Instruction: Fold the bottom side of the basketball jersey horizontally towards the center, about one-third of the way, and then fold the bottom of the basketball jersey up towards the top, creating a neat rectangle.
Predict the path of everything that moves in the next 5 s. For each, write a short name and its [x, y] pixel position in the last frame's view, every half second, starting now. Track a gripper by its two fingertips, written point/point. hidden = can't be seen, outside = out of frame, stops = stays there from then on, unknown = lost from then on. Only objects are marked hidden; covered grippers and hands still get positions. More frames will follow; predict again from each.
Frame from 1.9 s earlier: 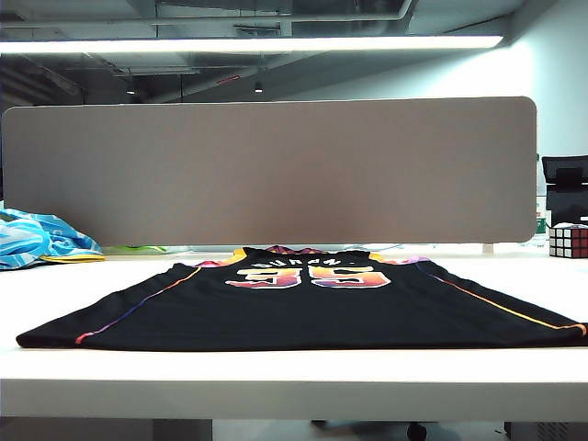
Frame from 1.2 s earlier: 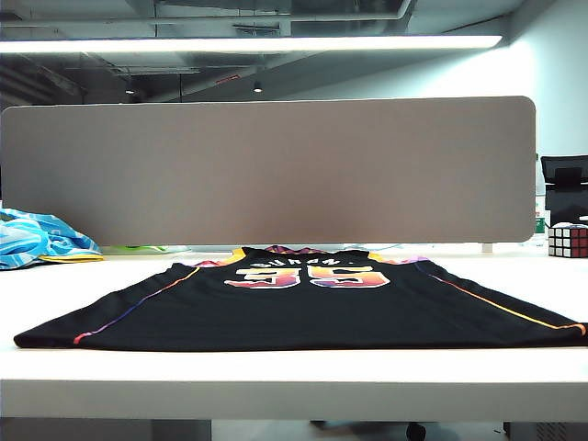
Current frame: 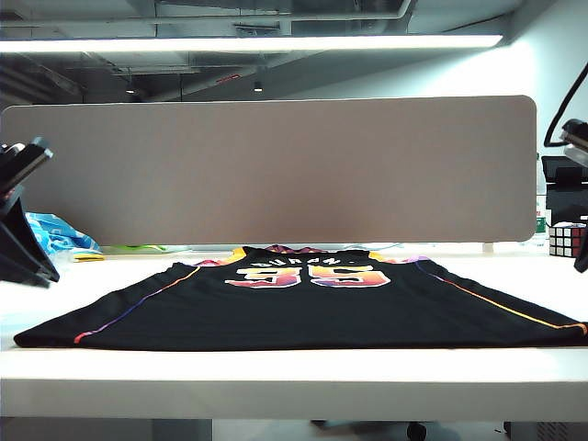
black basketball jersey: [308, 301] [308, 301] [308, 301] [309, 301] [309, 301] [310, 302] [303, 304] [299, 281] [297, 271] [293, 284] [288, 284]
robot's left gripper: [48, 289]/[57, 282] [24, 291]/[50, 275] [19, 339]/[53, 317] [46, 344]/[80, 321] [63, 354]/[95, 328] [80, 350]/[85, 345] outside/[4, 294] outside [40, 164]/[44, 160] [117, 211]/[120, 209] [119, 225]/[142, 216]
robot's right gripper: [581, 269]/outside [579, 292]/outside [565, 309]/outside [551, 307]/outside [525, 308]/[570, 336] [550, 333]/[551, 334] [564, 266]/[566, 268] outside [540, 149]/[542, 150] [468, 196]/[470, 197] [447, 188]/[480, 200]

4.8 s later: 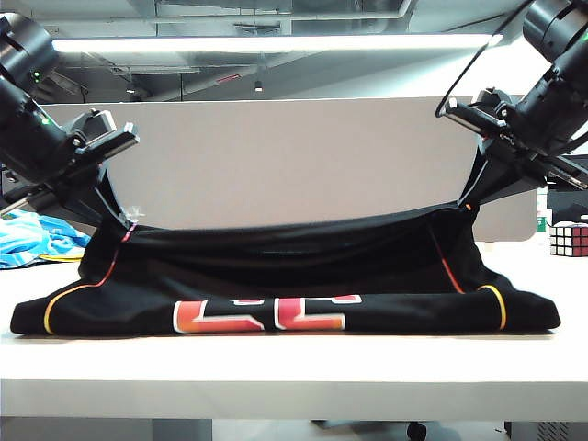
black basketball jersey: [289, 278] [287, 292] [286, 298] [285, 298] [285, 300] [285, 301] [293, 262] [306, 260] [303, 280] [303, 286] [303, 288]
robot's left gripper: [123, 230]/[126, 228] [103, 224]/[129, 214] [24, 319]/[61, 304] [35, 319]/[71, 305] [45, 333]/[80, 318] [71, 318]/[74, 315] [7, 183]/[10, 180] [107, 185]/[110, 184] [123, 221]/[153, 210] [112, 188]/[142, 177] [70, 103]/[71, 102]
robot's right gripper: [461, 204]/[463, 204] [475, 193]/[513, 207] [519, 230]/[565, 250] [521, 295]/[569, 320] [476, 298]/[518, 324] [514, 304]/[516, 305] [582, 173]/[584, 174] [499, 177]/[500, 178] [433, 193]/[463, 210] [457, 129]/[486, 144] [562, 63]/[562, 64]

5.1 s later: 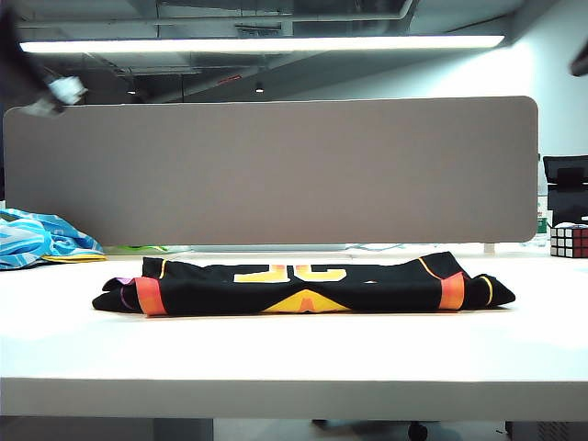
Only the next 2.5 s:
robot's left gripper: [54, 113]/[56, 112] [3, 106]/[5, 105] outside outside outside outside
robot's right gripper: [578, 67]/[578, 67] outside outside outside outside outside

